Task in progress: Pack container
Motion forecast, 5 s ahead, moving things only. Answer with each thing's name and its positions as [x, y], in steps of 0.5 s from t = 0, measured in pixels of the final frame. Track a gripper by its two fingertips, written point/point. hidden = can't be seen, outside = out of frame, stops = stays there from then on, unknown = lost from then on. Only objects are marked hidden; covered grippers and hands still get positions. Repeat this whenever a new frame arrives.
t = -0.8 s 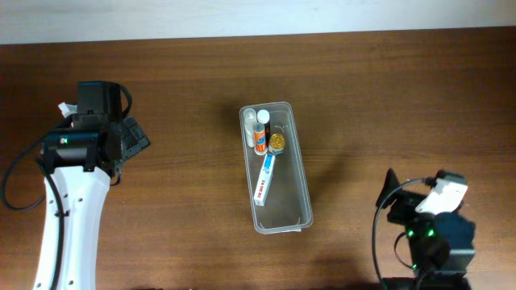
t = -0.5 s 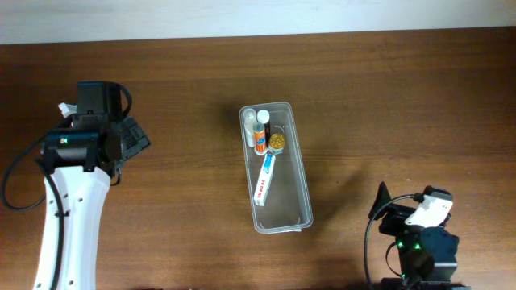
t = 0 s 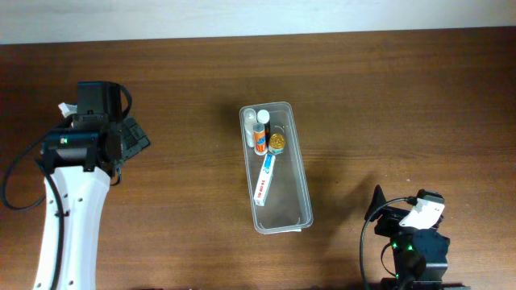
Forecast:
robot's left gripper: [89, 165]/[130, 139] [89, 165]/[130, 139] [90, 166]/[132, 141] [87, 193]/[126, 164] [114, 204]/[149, 183] [121, 203]/[155, 184] stops

